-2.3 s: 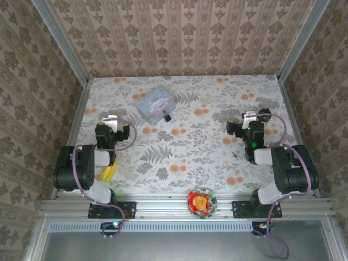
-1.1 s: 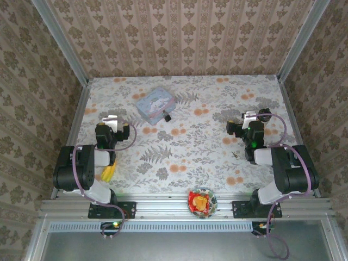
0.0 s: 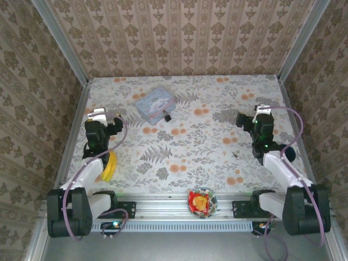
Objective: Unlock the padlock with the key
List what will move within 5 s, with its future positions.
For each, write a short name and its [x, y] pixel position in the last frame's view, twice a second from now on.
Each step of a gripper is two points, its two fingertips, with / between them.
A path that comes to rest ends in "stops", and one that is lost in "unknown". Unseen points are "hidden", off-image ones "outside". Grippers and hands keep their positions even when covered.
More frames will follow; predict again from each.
small metal key: [235, 155] [235, 155] [235, 155] hidden hidden hidden hidden hidden hidden [207, 132] [194, 129]
robot's left gripper: [96, 118]/[116, 115] [113, 116]/[133, 115] [128, 124]/[147, 125] [132, 125]/[151, 127] [133, 125]/[152, 126] [133, 123]/[152, 125] [133, 124]/[152, 125] [133, 122]/[152, 122] [137, 121]/[155, 121] [149, 120]/[165, 126] [175, 128]/[184, 143]
robot's right gripper: [243, 114]/[262, 117] [246, 135]/[257, 139] [243, 151]/[251, 155] [239, 158]/[245, 162] [236, 157]/[242, 161] [235, 157]/[241, 160] [236, 157]/[237, 158] [235, 153]/[235, 153] [228, 141]/[228, 141] [216, 134]/[216, 134] [195, 127]/[195, 127]

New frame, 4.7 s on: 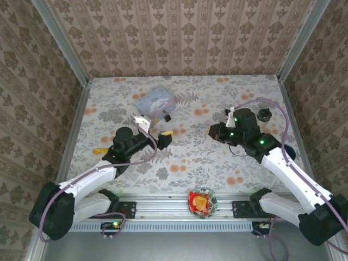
small metal key: [207, 132] [186, 127] [179, 129] [179, 130] [179, 130] [179, 135] [180, 142] [179, 146] stops
robot's left gripper: [158, 120]/[172, 131] [180, 130]/[187, 143] [183, 129]/[188, 137] [185, 131]/[186, 133] [184, 132]/[184, 132] [179, 134]/[179, 134] [178, 142]/[178, 143] [177, 149]/[177, 149] [177, 150]/[177, 151] stops
robot's right gripper: [208, 131]/[208, 131] [189, 127]/[189, 127] [183, 129]/[183, 129] [182, 129]/[183, 129] [182, 129]/[182, 129] [184, 132]/[187, 132] [187, 137]/[190, 135] [180, 143]/[183, 140] [177, 147]/[179, 144] stops

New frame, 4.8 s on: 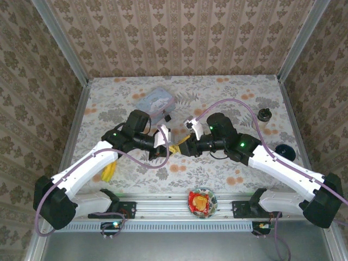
small metal key: [177, 148] [177, 148] [176, 148] [176, 147] [182, 134] [186, 124] [185, 121] [184, 121] [184, 121] [184, 123] [182, 129]
robot's left gripper: [177, 152]/[177, 152] [177, 153]/[177, 153] [177, 154]/[177, 155] [177, 148]/[177, 156] [174, 130]/[178, 140] [180, 124]/[183, 129] [184, 121]/[184, 124] [183, 119]/[183, 122] [183, 121]/[183, 123] [183, 123]/[183, 123] [178, 127]/[178, 128]
robot's right gripper: [176, 147]/[179, 144] [177, 147]/[179, 144] [175, 149]/[177, 146] [178, 146]/[178, 146] [190, 134]/[190, 133] [191, 122]/[191, 122] [189, 121]/[189, 121] [188, 121]/[188, 121] [188, 121]/[188, 121] [188, 122]/[188, 122] [188, 129]/[194, 127]

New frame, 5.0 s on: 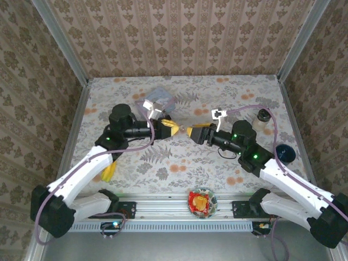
small metal key: [182, 129] [178, 144] [178, 148] [178, 147] [177, 145] stops
robot's left gripper: [178, 128]/[178, 128] [177, 144]/[177, 144] [176, 148]/[176, 149] [176, 148]/[176, 149] [175, 145]/[175, 146] stops
robot's right gripper: [188, 129]/[195, 127] [186, 137]/[191, 131] [181, 146]/[183, 141] [179, 147]/[180, 143] [178, 148]/[179, 145] [178, 146]/[178, 144] [177, 148]/[178, 144] [177, 147]/[178, 143] [179, 145]/[180, 142] [177, 145]/[178, 143] [178, 145]/[178, 145]

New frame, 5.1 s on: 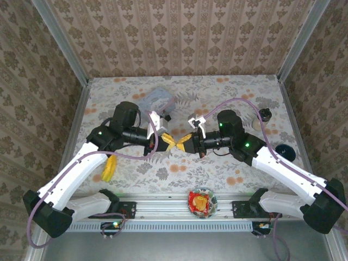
small metal key: [176, 144] [182, 137] [194, 131] [198, 132] [201, 133] [202, 132] [201, 132] [199, 133] [201, 138] [199, 148] [201, 150]
light blue tin box: [156, 105] [156, 105] [156, 105] [156, 105] [156, 105] [155, 104] [154, 103] [154, 104] [157, 107] [168, 116] [181, 121]
robot's left gripper: [174, 144]/[174, 144] [160, 117]/[170, 133] [146, 122]/[165, 122] [154, 122]/[170, 117] [159, 119]/[172, 114] [159, 116]/[170, 111] [156, 119]/[166, 114] [159, 117]/[163, 115] [161, 121]/[165, 119] [175, 134]/[180, 132] [190, 138]/[194, 135]
robot's right gripper: [178, 145]/[178, 145] [185, 139]/[185, 139] [199, 132]/[200, 132] [203, 133]/[203, 133] [204, 135]/[204, 135] [204, 134]/[204, 134] [203, 133]/[203, 134] [202, 133]/[202, 133] [204, 139]/[204, 139] [202, 152]/[202, 152] [204, 152]/[204, 152]

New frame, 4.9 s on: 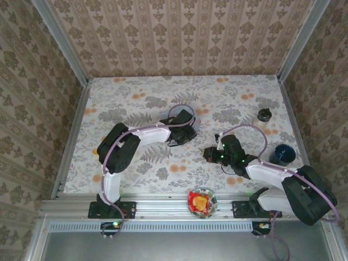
small metal key: [201, 151] [201, 149] [200, 146] [197, 142] [196, 140] stops
robot's right gripper: [203, 153]/[204, 153] [204, 148]/[204, 148] [202, 148]/[202, 149] [200, 144]/[200, 144] [199, 142]/[199, 142] [198, 142]/[198, 142] [198, 141]/[198, 141] stops

